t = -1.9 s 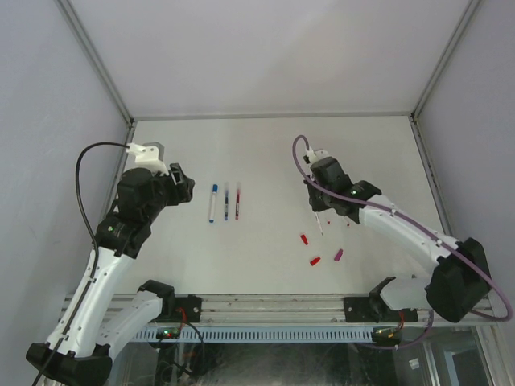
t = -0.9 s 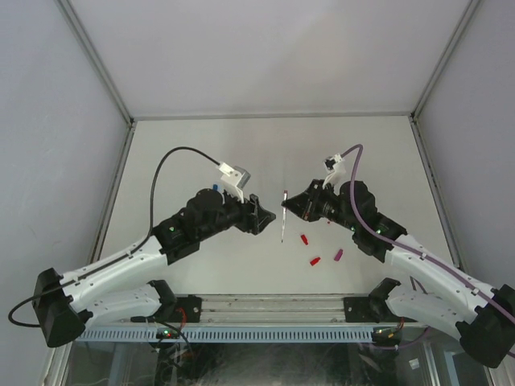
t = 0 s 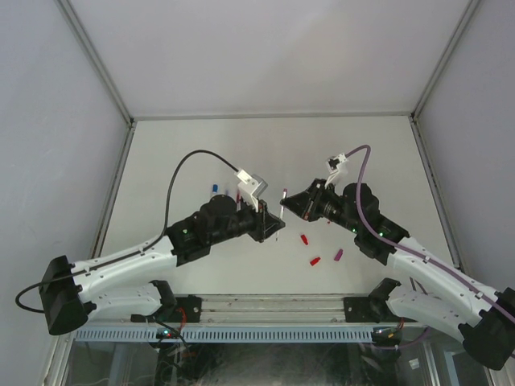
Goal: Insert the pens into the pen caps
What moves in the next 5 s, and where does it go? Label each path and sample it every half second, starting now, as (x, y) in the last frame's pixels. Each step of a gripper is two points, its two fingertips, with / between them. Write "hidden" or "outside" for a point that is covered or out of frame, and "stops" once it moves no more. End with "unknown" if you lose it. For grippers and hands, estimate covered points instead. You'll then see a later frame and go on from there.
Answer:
white pen with magenta end: (281, 215) (279, 213) (268, 212) (261, 215) hidden hidden (282, 214) (279, 204) (275, 192) (271, 182) (261, 198)
robot's left gripper: (282, 222)/(284, 224) (280, 221)/(280, 221) (264, 213)/(264, 213) (257, 224)/(257, 224) (266, 233)/(266, 233) (267, 234)/(267, 235) (258, 213)/(268, 226) (238, 190)/(253, 200) (247, 184)/(258, 194) (252, 185)/(262, 195) (255, 187)/(260, 192)
robot's right gripper: (282, 202)/(282, 202) (285, 202)/(289, 202) (295, 206)/(303, 202) (294, 207)/(305, 200) (282, 221)/(291, 215) (284, 222)/(284, 222) (291, 213)/(291, 213) (299, 193)/(300, 193) (292, 189)/(292, 189) (293, 189)/(293, 189) (282, 202)/(282, 202)

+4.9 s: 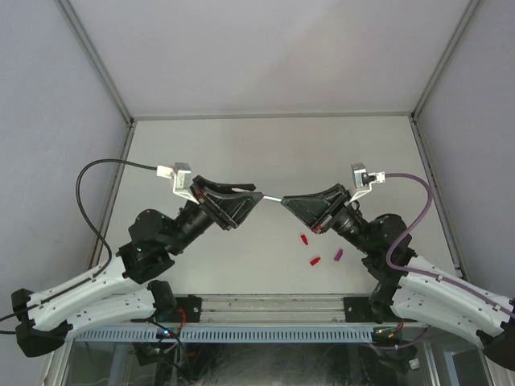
white pen with magenta end: (262, 196) (258, 203) (261, 207) (264, 218) (263, 224) (266, 220) (266, 211) (269, 199) (270, 198) (272, 196) (254, 189)
robot's left gripper: (254, 186)/(260, 193) (257, 190)/(258, 191) (260, 195)/(260, 196) (273, 213)/(273, 214) (275, 220)/(275, 221) (263, 204)/(271, 218) (263, 196)/(269, 207) (274, 204)/(276, 209) (279, 207)/(279, 208) (278, 206)/(278, 206) (260, 201)/(260, 202)
robot's right gripper: (283, 200)/(283, 200) (279, 207)/(279, 207) (281, 226)/(285, 216) (282, 235)/(286, 224) (279, 240)/(279, 240) (273, 238)/(273, 238) (266, 232)/(266, 231) (267, 223)/(267, 222) (267, 221)/(267, 221) (272, 223)/(276, 214) (291, 221)/(307, 212)

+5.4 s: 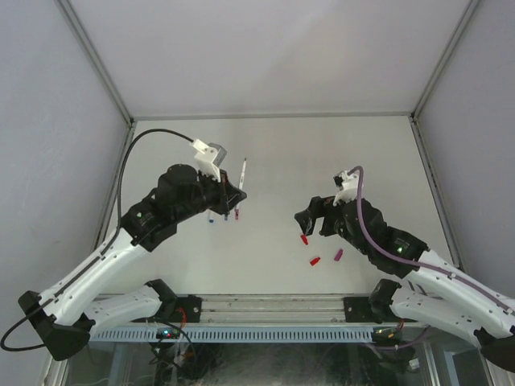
white pen with magenta end: (241, 185) (229, 185) (232, 188) (233, 189) (231, 190) (228, 188) (224, 185) (214, 182) (188, 177) (183, 176) (180, 175)
magenta pen cap: (338, 255) (338, 255) (338, 255) (338, 255) (338, 255) (334, 253) (329, 250) (326, 249) hidden (280, 252) (280, 252)
robot's left gripper: (244, 194)/(244, 194) (233, 195)/(233, 195) (235, 198)/(235, 198) (234, 198)/(234, 198) (233, 198)/(233, 198) (232, 198)/(232, 198) (231, 197)/(231, 197) (219, 188)/(219, 189) (193, 186)/(194, 186) (187, 183)/(187, 183) (186, 183)/(186, 183)
robot's right gripper: (297, 214)/(321, 210) (311, 219)/(336, 222) (324, 222)/(343, 226) (330, 221)/(347, 225) (330, 241)/(345, 246) (331, 251)/(341, 254) (334, 253)/(336, 253) (311, 243)/(312, 243) (280, 243)/(280, 242) (278, 250)/(279, 249) (274, 254)/(280, 245)

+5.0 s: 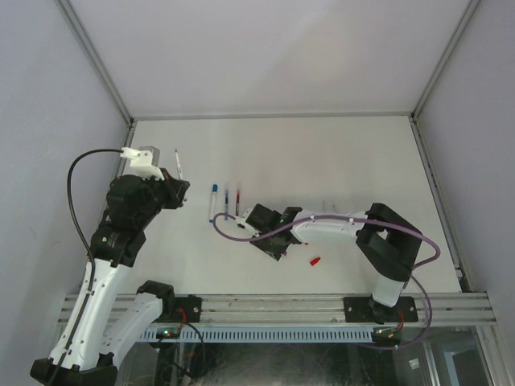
robot's right gripper: (274, 255)/(280, 245) (265, 248)/(282, 233) (259, 245)/(282, 246) (271, 246)/(294, 254) (274, 246)/(295, 254) (278, 248)/(290, 253) (277, 247)/(286, 249) (269, 245)/(276, 239) (276, 252)/(280, 244) (273, 254)/(280, 239) (262, 236)/(280, 221)

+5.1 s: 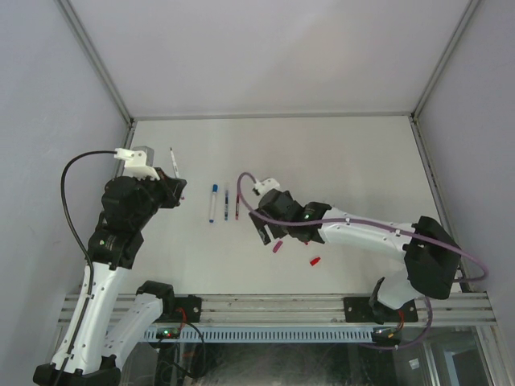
white pen with magenta end: (176, 173) (176, 173) (176, 173) (176, 173) (176, 173) (177, 173) (183, 175) (209, 184) (251, 208) (272, 216) (277, 222)
magenta pen cap: (278, 247) (278, 247) (278, 247) (278, 247) (278, 247) (279, 246) (284, 241) (296, 215) (312, 199) (296, 194) (294, 193)
robot's left gripper: (183, 181)/(183, 181) (183, 181)/(183, 181) (183, 181)/(183, 181) (183, 181)/(183, 181) (183, 181)/(183, 181) (183, 181)/(183, 181) (187, 183)/(187, 183) (214, 192)/(214, 192) (255, 216)/(256, 216) (275, 224)/(275, 225) (280, 232)/(280, 232)
robot's right gripper: (263, 232)/(284, 220) (262, 229)/(289, 237) (271, 239)/(291, 251) (275, 244)/(286, 250) (278, 245)/(283, 248) (280, 246)/(280, 246) (283, 243)/(283, 243) (297, 215)/(297, 215) (310, 200)/(310, 200) (295, 194)/(295, 194) (294, 192)/(294, 192)

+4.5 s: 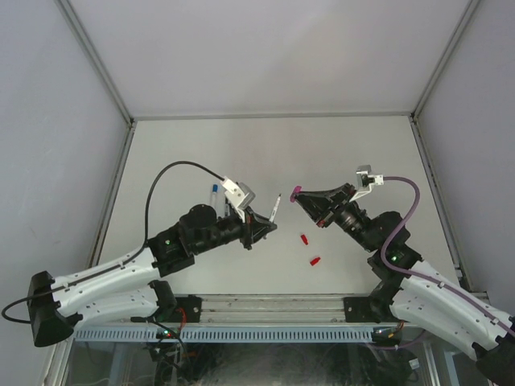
magenta pen cap: (295, 194) (294, 193) (293, 193) (291, 195) (291, 198) (286, 203) (285, 204) (284, 203) (283, 197) (278, 191) (277, 189)
robot's right gripper: (295, 194)/(295, 194) (294, 192)/(294, 192) (293, 193)/(293, 193) (291, 195)/(291, 195) (290, 198)/(290, 198) (286, 204)/(286, 204) (281, 213)/(284, 210) (292, 215)/(299, 207) (299, 206)/(308, 196) (298, 205)/(311, 191) (298, 201)/(312, 186)

